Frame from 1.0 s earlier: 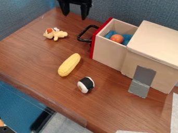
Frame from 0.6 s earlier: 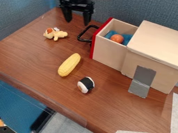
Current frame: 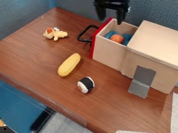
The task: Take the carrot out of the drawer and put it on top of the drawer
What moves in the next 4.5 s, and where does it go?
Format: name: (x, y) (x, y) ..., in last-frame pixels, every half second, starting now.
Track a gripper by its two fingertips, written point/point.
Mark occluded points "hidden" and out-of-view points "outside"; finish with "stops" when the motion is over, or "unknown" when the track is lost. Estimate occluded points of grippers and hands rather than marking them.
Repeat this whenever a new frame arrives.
orange toy carrot: (117, 39) (117, 39) (117, 39) (116, 39) (116, 39) (116, 36) (135, 33) (150, 31) (154, 37) (156, 37)
black robot gripper: (102, 20)/(119, 25) (111, 26)/(128, 31) (108, 34)/(125, 40) (106, 41)/(122, 47) (108, 41)/(120, 46) (107, 38)/(120, 43) (125, 35)/(137, 40) (138, 33)/(152, 39) (137, 34)/(155, 43) (136, 27)/(156, 37)

